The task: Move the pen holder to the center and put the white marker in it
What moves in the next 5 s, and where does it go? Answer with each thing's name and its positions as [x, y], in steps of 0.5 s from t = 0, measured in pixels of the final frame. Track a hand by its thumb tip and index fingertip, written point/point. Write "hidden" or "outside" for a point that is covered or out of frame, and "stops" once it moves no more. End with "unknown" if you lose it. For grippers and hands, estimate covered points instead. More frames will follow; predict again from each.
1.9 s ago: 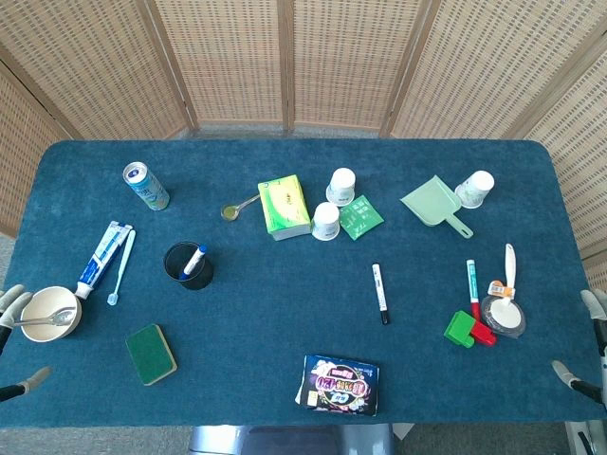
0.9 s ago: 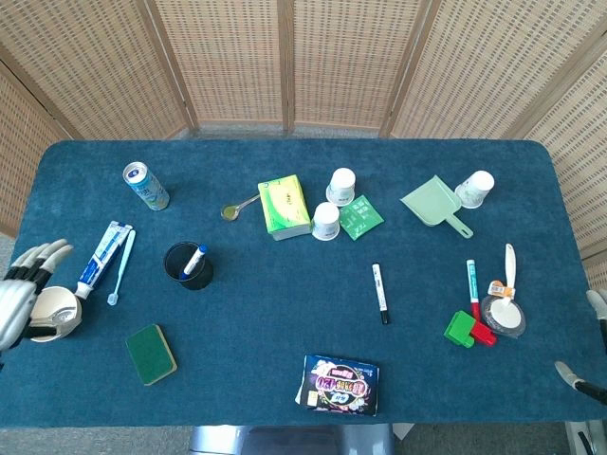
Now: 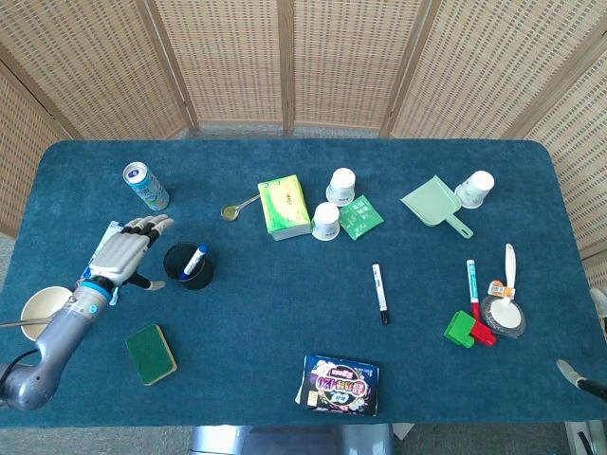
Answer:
black mesh pen holder: [189, 265] [193, 262] [203, 262] [256, 253] [300, 249] [318, 247] [322, 250] stops
marker with blue cap: [193, 263] [196, 258] [206, 255] [257, 246] [305, 247] [328, 244] stops
left robot hand: [164, 283]/[173, 221] [184, 280]/[194, 219] [198, 282]/[204, 233] [246, 274]/[259, 223] [290, 269]/[307, 219] [311, 266]/[328, 219] [314, 271]/[333, 222] [317, 275]/[339, 216] [305, 281]/[332, 220] [220, 253]/[241, 184] [107, 282]/[122, 210]
right robot hand: [558, 361]/[592, 290] [561, 361]/[598, 290] [562, 362]/[599, 290] [562, 361]/[599, 290] [568, 358]/[604, 289] [576, 354]/[605, 288] [576, 354]/[605, 288] [577, 355]/[605, 288] [574, 356]/[605, 288] [568, 358]/[605, 289] [561, 355]/[589, 292]

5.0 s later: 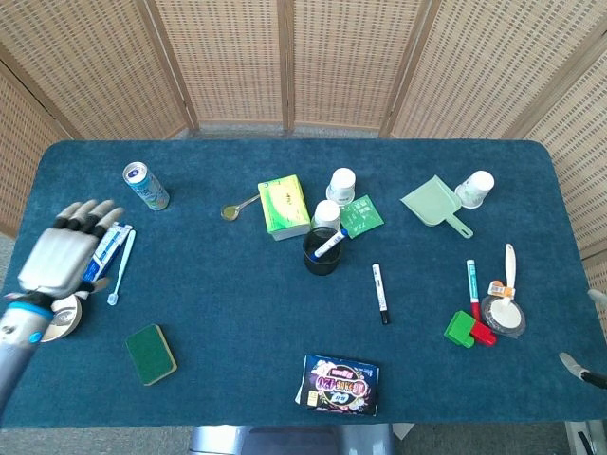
white marker with black cap: [380, 294] [380, 294] [380, 294] [380, 294] [380, 294] [380, 294] [380, 294] [380, 294] [395, 293] [415, 289] [437, 279]
left robot hand: [107, 282]/[122, 210] [68, 316]/[65, 252] [63, 333]/[54, 270] [59, 330]/[50, 266] [58, 329]/[50, 264] [59, 329]/[51, 265] [60, 330]/[51, 265] [62, 331]/[55, 266] [64, 332]/[59, 268] [68, 335]/[64, 271] [71, 336]/[68, 272]
right robot hand: [561, 355]/[589, 292] [517, 342]/[530, 280] [454, 333]/[454, 269] [403, 318]/[406, 254] [381, 300]/[385, 253] [376, 296]/[384, 257] [374, 297]/[383, 258] [376, 300]/[385, 263] [389, 302]/[399, 263] [417, 303]/[429, 261] [422, 302]/[435, 261]

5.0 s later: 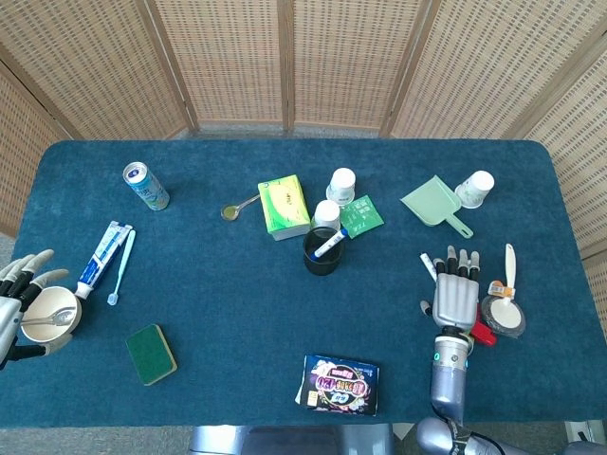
white marker with black cap: [437, 279] [444, 276] [444, 276] [444, 276] [444, 276] [444, 276] [444, 276] [443, 276] [440, 265] [423, 246] [382, 232]
right robot hand: [422, 302]/[435, 261] [428, 295]/[446, 260] [432, 288]/[451, 255] [429, 283]/[446, 258] [429, 284]/[445, 262] [431, 282]/[446, 263] [436, 279]/[446, 265] [439, 279]/[447, 267] [435, 269]/[444, 257] [419, 252]/[427, 239] [379, 241]/[386, 226]

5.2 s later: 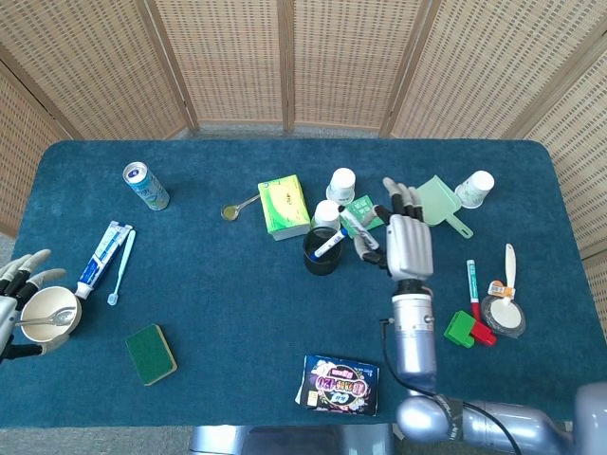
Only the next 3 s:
white marker with black cap: [359, 228] [314, 221] [290, 218] [297, 220] [307, 227] [314, 243] [314, 243]
right robot hand: [357, 238]/[363, 223] [312, 229]/[318, 215] [288, 227]/[293, 213] [295, 227]/[300, 215] [304, 231]/[310, 216] [309, 237]/[315, 200] [349, 256]/[352, 209]

